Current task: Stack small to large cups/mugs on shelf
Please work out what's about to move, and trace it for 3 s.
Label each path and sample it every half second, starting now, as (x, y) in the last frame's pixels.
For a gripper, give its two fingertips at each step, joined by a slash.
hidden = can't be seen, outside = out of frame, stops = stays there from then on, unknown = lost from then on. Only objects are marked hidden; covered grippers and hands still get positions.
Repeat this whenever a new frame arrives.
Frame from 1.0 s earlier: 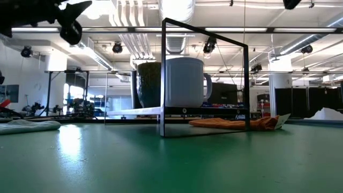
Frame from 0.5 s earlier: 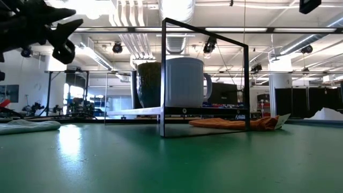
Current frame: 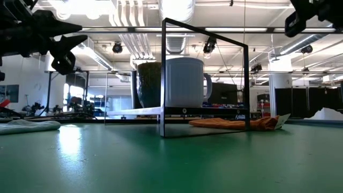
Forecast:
robot's left gripper: (85, 41)/(82, 35) (86, 45)/(83, 38) (88, 52)/(85, 46) (89, 56)/(86, 50) stops
robot's right gripper: outside (287, 11)/(276, 23) (283, 33)/(274, 44) stops

